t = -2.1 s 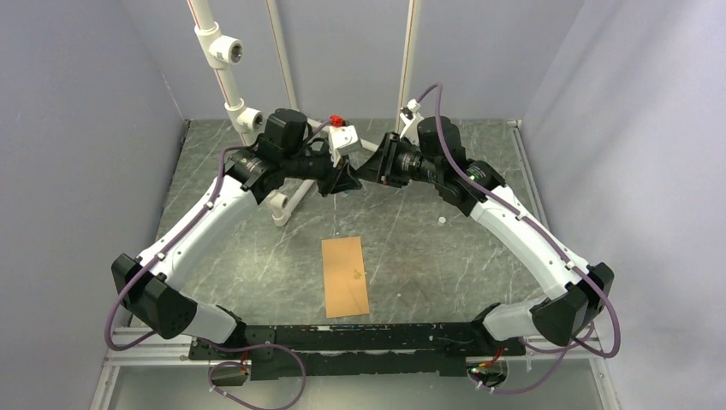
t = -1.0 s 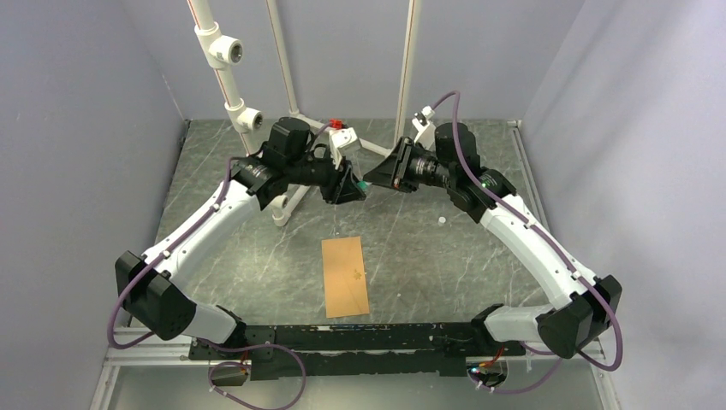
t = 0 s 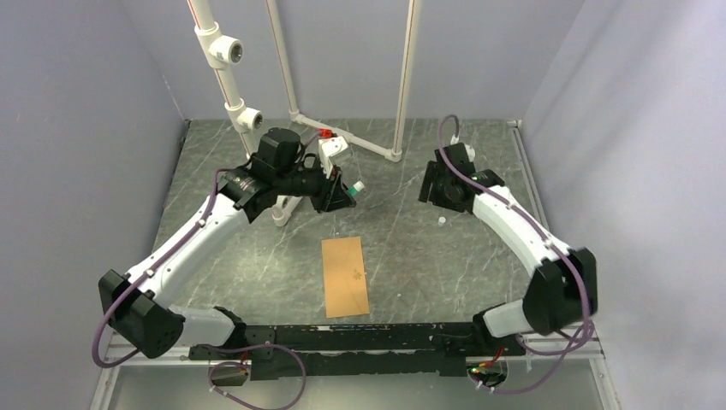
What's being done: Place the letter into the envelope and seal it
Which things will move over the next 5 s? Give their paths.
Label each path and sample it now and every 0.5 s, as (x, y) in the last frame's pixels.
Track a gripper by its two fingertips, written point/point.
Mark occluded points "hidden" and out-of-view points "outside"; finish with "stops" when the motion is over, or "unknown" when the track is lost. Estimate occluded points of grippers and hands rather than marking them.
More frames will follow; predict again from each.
green and white glue stick: (354, 191) (353, 194) (353, 194) (355, 196) (361, 199) (367, 201) stops
small white cap: (441, 221) (441, 221) (440, 222) (438, 222) (401, 186) (377, 187) (374, 190) (375, 195) stops
robot's left gripper: (353, 198)/(355, 202) (352, 202)/(355, 206) (353, 203)/(355, 206) (354, 204)/(356, 208) (359, 205)/(361, 209) (367, 207)/(368, 211) stops
robot's right gripper: (424, 198)/(446, 204) (435, 218)/(454, 223) (438, 218)/(449, 220) (437, 218)/(442, 220) (399, 174)/(402, 175) (378, 184)/(380, 183) (375, 188)/(377, 188) (376, 190)/(379, 190) (377, 188)/(380, 189) (375, 191)/(378, 191) (375, 196)/(378, 196)

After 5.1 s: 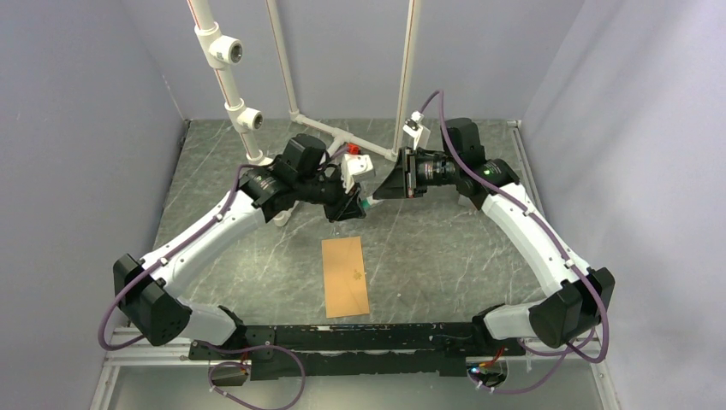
green and white glue stick: (366, 204) (356, 216) (354, 216) (356, 212) (357, 208) (364, 201) (387, 196) (404, 197) (416, 206) (437, 210) (444, 210)
small white cap: (373, 200) (365, 214) (362, 215) hidden hidden hidden hidden (407, 195) (417, 214) (438, 220) (445, 220)
robot's left gripper: (364, 209)/(365, 214) (359, 219)/(359, 224) (356, 219)/(356, 225) (357, 214)/(357, 219) (354, 212)/(354, 217) (365, 198)/(366, 204) (384, 204)/(385, 210) (404, 205)/(408, 206) (413, 208)/(418, 207) (410, 216)/(426, 214) (393, 204)/(422, 211)
robot's right gripper: (374, 195)/(377, 195) (365, 210)/(367, 210) (360, 213)/(363, 213) (360, 207)/(363, 208) (355, 206)/(358, 208) (369, 190)/(373, 192) (409, 152)/(425, 163) (438, 187)/(454, 198) (447, 200)/(464, 211) (446, 207)/(464, 218) (457, 195)/(485, 211)

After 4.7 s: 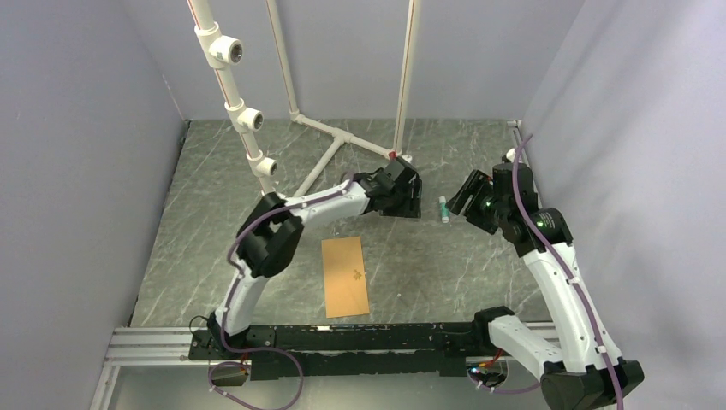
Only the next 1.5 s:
robot's left gripper: (400, 214)/(420, 215) (369, 215)/(401, 227) (289, 213)/(325, 227) (242, 196)/(279, 214)
robot's right gripper: (449, 204)/(470, 216) (463, 193)/(496, 211) (472, 189)/(509, 207) (480, 177)/(519, 194)

